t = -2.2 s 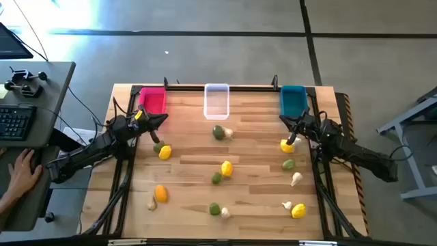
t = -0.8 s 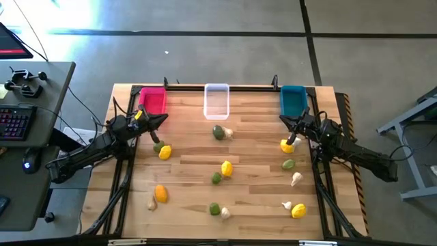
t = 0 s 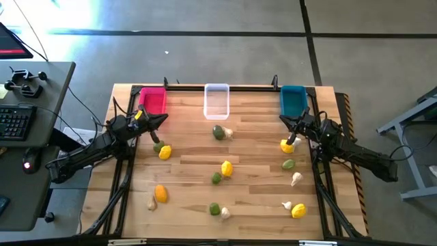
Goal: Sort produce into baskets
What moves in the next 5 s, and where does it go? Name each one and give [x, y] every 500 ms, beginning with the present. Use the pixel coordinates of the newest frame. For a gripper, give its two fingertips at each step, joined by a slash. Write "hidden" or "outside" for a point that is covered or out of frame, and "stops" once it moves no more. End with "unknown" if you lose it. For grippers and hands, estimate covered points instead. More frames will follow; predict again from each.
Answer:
robot's left gripper: [168, 115]/[168, 115] [168, 115]/[168, 115] [168, 114]/[168, 114] [168, 114]/[168, 114] [171, 118]/[171, 118] [174, 114]/[174, 114] [181, 115]/[181, 115] [184, 127]/[184, 127] [180, 149]/[180, 149] [174, 167]/[174, 167] [166, 190]/[166, 190]

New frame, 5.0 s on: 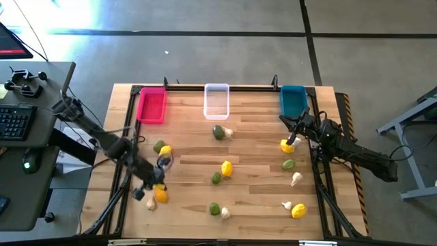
orange mango: [160, 194] hidden hidden hidden hidden hidden [155, 101] hidden hidden hidden hidden
robot's left gripper: [166, 190]/[166, 190] [163, 193]/[159, 199] [164, 189]/[156, 196] [165, 187]/[158, 194] [167, 181]/[162, 187] [164, 136]/[163, 144] [149, 103]/[153, 109] [150, 94]/[151, 100] [151, 95]/[153, 101] stops

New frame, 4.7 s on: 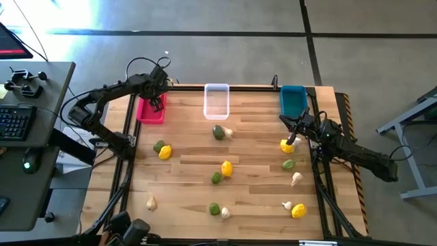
robot's left gripper: [151, 93]/[155, 101] [151, 92]/[154, 100] [163, 94]/[163, 94] [179, 103]/[179, 103] [193, 129]/[193, 129] [191, 153]/[191, 153] [194, 161]/[194, 161] [200, 162]/[200, 162] [201, 157]/[201, 157] stops
robot's right gripper: [279, 116]/[279, 116] [279, 116]/[279, 116] [279, 116]/[279, 116] [279, 116]/[279, 116] [279, 116]/[279, 116] [279, 116]/[279, 116] [279, 116]/[279, 116] [281, 114]/[281, 114] [271, 129]/[272, 125] [263, 136]/[267, 128] [250, 138]/[255, 130]

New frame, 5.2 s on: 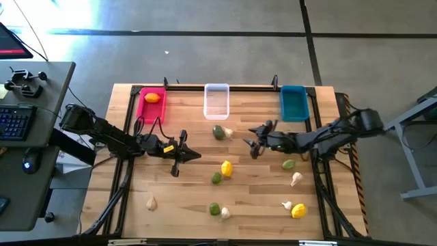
white garlic bulb: [228, 133] [228, 133] [228, 133] [235, 127] [247, 118] hidden hidden hidden hidden hidden hidden
robot's right gripper: [242, 139]/[247, 131] [226, 138]/[231, 129] [226, 138]/[231, 130] [230, 134]/[232, 130] [271, 111]/[275, 108] [285, 105]/[290, 104] [287, 100]/[291, 100] [287, 102]/[291, 103] [287, 103]/[295, 105] [289, 97]/[296, 98] [274, 110]/[275, 110]

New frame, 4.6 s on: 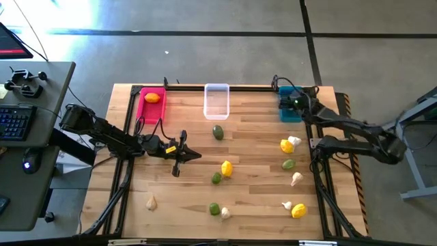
light green chayote: [288, 165] [288, 165] [288, 165] hidden hidden hidden hidden hidden [230, 120] hidden hidden
robot's right gripper: [289, 97]/[294, 97] [270, 117]/[270, 117] [266, 162]/[266, 162] [277, 169]/[278, 169] [285, 176]/[286, 165] [289, 172]/[287, 159] [289, 169]/[288, 164] [265, 170]/[265, 168] [228, 136]/[229, 135] [221, 106]/[223, 104] [216, 106]/[217, 105]

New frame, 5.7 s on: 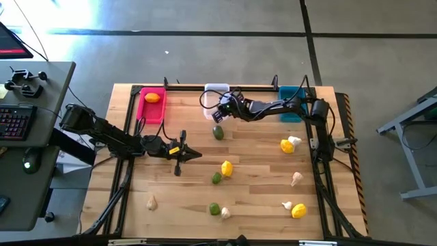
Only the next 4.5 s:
robot's right gripper: [219, 106]/[221, 105] [218, 106]/[224, 102] [215, 107]/[215, 106] [224, 125]/[224, 125] [228, 151]/[228, 151] [226, 166]/[228, 164] [219, 171]/[227, 162] [227, 177]/[234, 166] [225, 175]/[231, 164] [223, 172]/[225, 167]

